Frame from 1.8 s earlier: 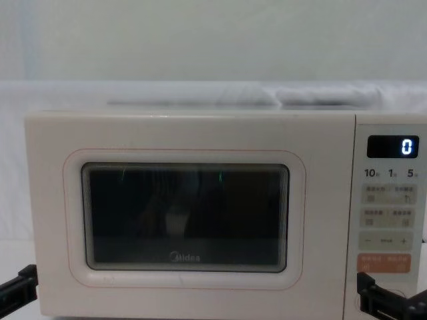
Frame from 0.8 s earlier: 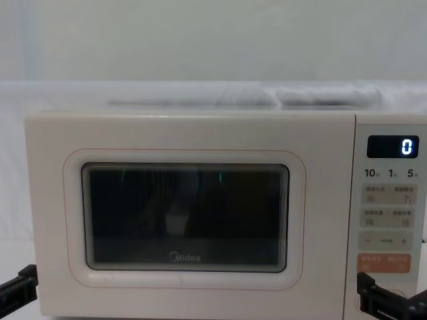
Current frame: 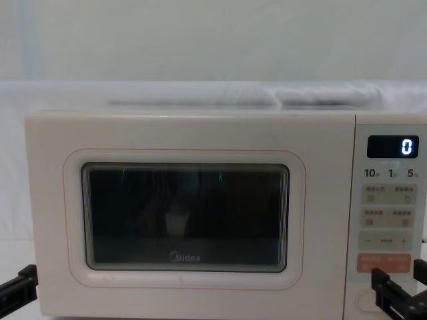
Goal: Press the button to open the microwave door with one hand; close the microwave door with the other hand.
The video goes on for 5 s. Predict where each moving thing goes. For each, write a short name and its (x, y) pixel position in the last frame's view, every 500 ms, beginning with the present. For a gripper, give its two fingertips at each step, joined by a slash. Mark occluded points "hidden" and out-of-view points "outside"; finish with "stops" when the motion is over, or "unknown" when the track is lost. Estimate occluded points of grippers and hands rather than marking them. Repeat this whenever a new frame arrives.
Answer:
right gripper: (376, 277)/(417, 269) (396, 276)/(406, 274) (398, 275)/(405, 275) (400, 272)/(407, 271) (400, 271)/(407, 271) (388, 291)/(396, 290) (379, 297)/(386, 296) (372, 304)/(379, 303) (372, 308)/(379, 307) (376, 303)/(382, 303) (373, 300)/(380, 300)

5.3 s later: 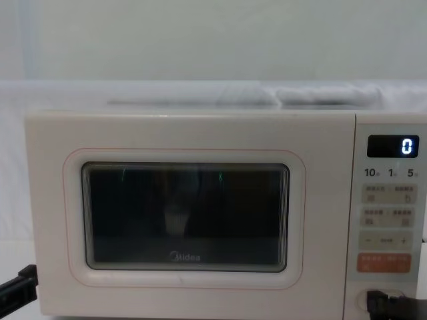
white microwave door: (190, 215) (190, 215) (188, 215) (184, 220) (167, 243) (67, 249) (41, 252) stops
right gripper: (370, 299)/(377, 299) (367, 300)/(374, 300) (364, 297)/(370, 297) (360, 297)/(367, 297) (356, 297)/(364, 297) (364, 304)/(371, 304) (375, 297)/(382, 297) (390, 270)/(397, 270) (404, 235)/(412, 234) outside outside

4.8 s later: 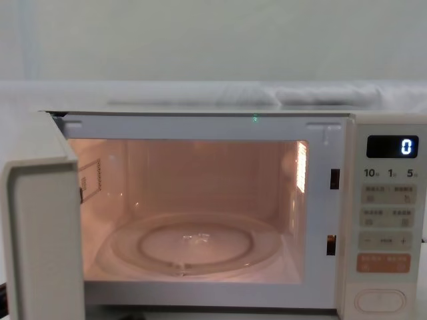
left gripper: (29, 273)/(35, 275) (29, 273)/(35, 275) (29, 273)/(35, 275) (29, 273)/(34, 274) (27, 272)/(33, 274) (26, 271)/(31, 273) (9, 269)/(15, 271) outside (0, 274)/(3, 275) outside outside

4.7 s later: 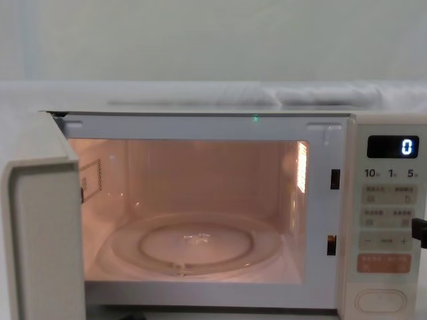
white microwave door: (43, 252) (43, 252) (43, 252) (81, 251) (140, 248) (177, 240) (194, 230) (195, 225) (195, 221) (192, 217) (188, 215)
left gripper: outside outside outside outside (88, 157)/(96, 159) (156, 153)/(164, 155) (207, 151)/(215, 152) (243, 146)/(250, 147) (262, 139)/(270, 141) (264, 141)/(272, 142) (256, 137)/(264, 138)

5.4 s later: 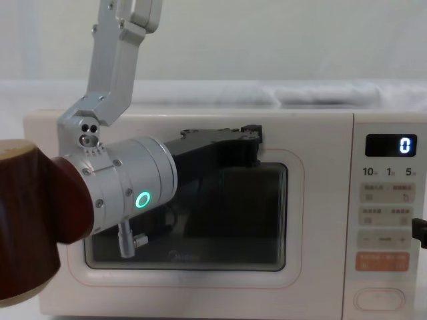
left gripper: (252, 133)/(260, 135) (286, 127)/(294, 129) (256, 137)/(264, 139) (161, 185)/(170, 187) (54, 224)/(62, 226) (1, 240)/(7, 241) outside outside outside outside outside

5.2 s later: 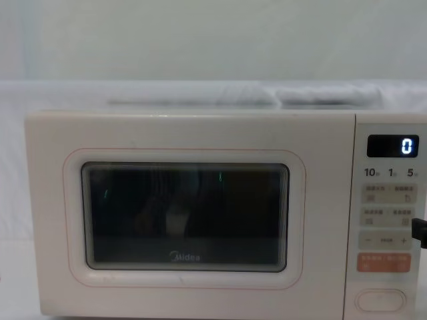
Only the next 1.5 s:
left gripper: outside (10, 269)/(15, 270) (22, 269)/(27, 271) (22, 269)/(27, 271)

